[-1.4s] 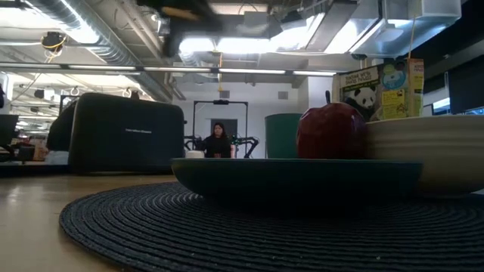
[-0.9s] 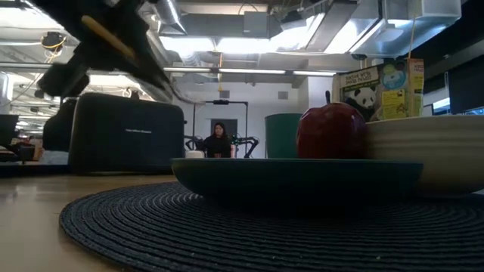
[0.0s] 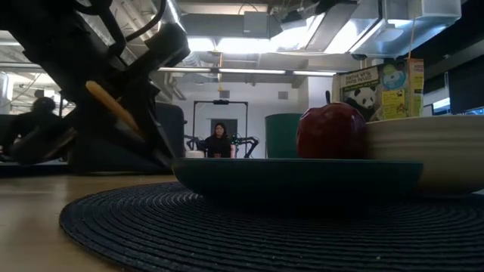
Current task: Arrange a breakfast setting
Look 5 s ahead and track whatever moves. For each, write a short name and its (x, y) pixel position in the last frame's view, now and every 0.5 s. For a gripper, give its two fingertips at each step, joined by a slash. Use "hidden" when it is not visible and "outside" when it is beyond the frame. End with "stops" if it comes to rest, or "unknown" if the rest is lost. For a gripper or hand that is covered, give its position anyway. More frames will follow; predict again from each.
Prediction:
fork with yellow handle: (135, 128) (141, 162) (147, 196) stops
robot's left gripper: (168, 162)/(172, 158) (144, 175)/(175, 149) (194, 62)/(210, 32) outside outside (136, 28)/(135, 28) (120, 28)/(120, 28) (120, 43)/(120, 42) (115, 47)/(115, 47) (113, 60)/(113, 60) (110, 57)/(110, 56)
robot's right gripper: (313, 1)/(318, 12) (326, 1)/(330, 12) outside outside outside (386, 6)/(386, 6) (405, 12)/(405, 12) (405, 20)/(405, 20) (411, 44)/(411, 44) (404, 41)/(404, 41) (408, 38)/(408, 38)

